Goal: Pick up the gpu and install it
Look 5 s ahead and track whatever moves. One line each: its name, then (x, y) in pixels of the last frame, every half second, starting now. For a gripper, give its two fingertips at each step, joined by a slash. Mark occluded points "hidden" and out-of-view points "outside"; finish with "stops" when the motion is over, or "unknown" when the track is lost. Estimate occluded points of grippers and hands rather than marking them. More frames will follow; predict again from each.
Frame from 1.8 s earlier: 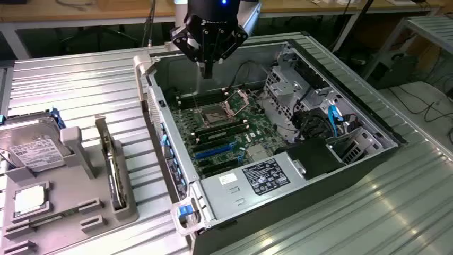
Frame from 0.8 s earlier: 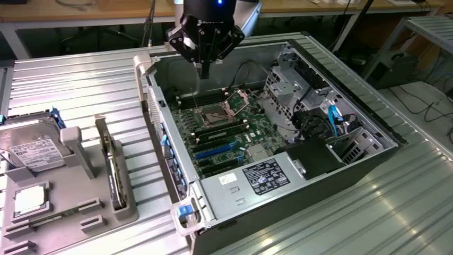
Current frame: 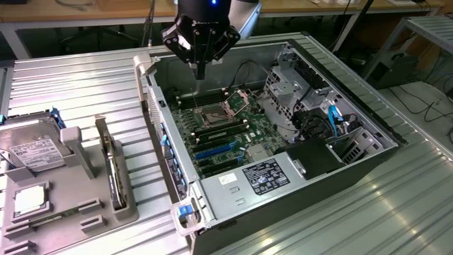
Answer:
gripper: (199, 76)/(199, 76) (196, 77)/(196, 77) (194, 77)/(193, 77) (191, 77)/(191, 77) (189, 78)/(189, 78) (186, 78)/(186, 78) (182, 79)/(182, 79) (177, 80)/(177, 80) (173, 80)/(172, 80) (169, 81)/(169, 81) (166, 82)/(166, 82)

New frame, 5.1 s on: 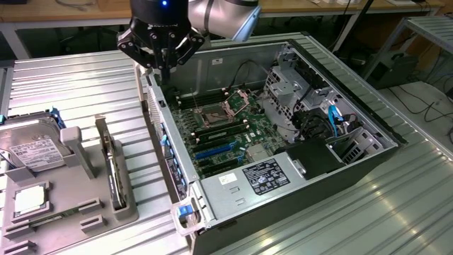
gripper: (165, 82)/(165, 82) (162, 82)/(161, 82) (157, 83)/(157, 83) (152, 84)/(152, 84) (147, 85)/(147, 85) (142, 86)/(142, 86) (137, 86)/(137, 86) (133, 87)/(133, 87) (132, 88)/(132, 88) (128, 88)/(128, 88) (124, 89)/(124, 89)

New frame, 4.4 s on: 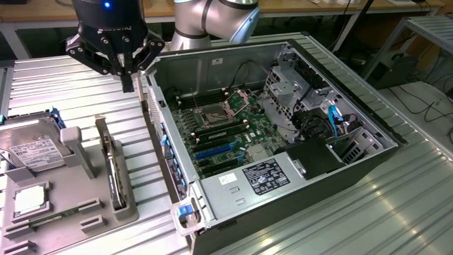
gripper: (129, 88)/(129, 88) (126, 89)/(125, 89) (119, 90)/(119, 90) (113, 91)/(113, 91) (108, 92)/(108, 92) (104, 93)/(104, 93) (100, 95)/(99, 95) (93, 96)/(93, 96) stops

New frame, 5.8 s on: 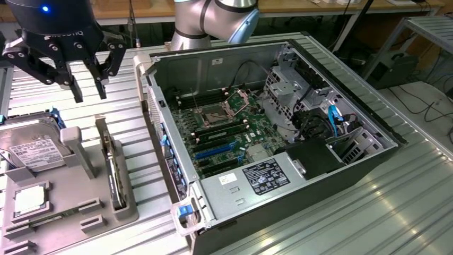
gripper: (101, 95)/(82, 98) (108, 93)/(73, 99) (110, 97)/(69, 104) (110, 103)/(70, 111) (110, 107)/(71, 116) (111, 112)/(71, 121) (112, 113)/(72, 123) (113, 117)/(73, 126) (114, 123)/(74, 132) (115, 127)/(76, 136) (116, 130)/(78, 140)

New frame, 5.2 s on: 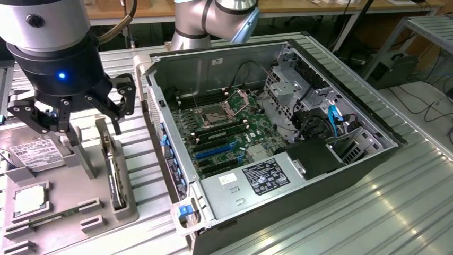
gripper: (117, 132)/(78, 141) (118, 135)/(80, 144) (119, 139)/(83, 149) (120, 142)/(84, 151) (121, 145)/(85, 154) (122, 147)/(87, 157) (123, 149)/(88, 159) (123, 152)/(89, 162) (124, 154)/(90, 163) (125, 156)/(91, 165) (125, 157)/(92, 167)

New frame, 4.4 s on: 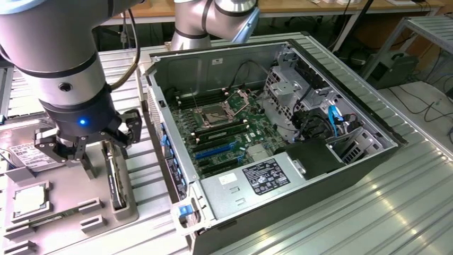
gripper: (124, 155)/(91, 165) (125, 157)/(92, 167) (125, 158)/(92, 168) (126, 160)/(93, 170) (127, 162)/(94, 171) (127, 163)/(95, 173) (127, 166)/(96, 175) (128, 168)/(97, 177) stops

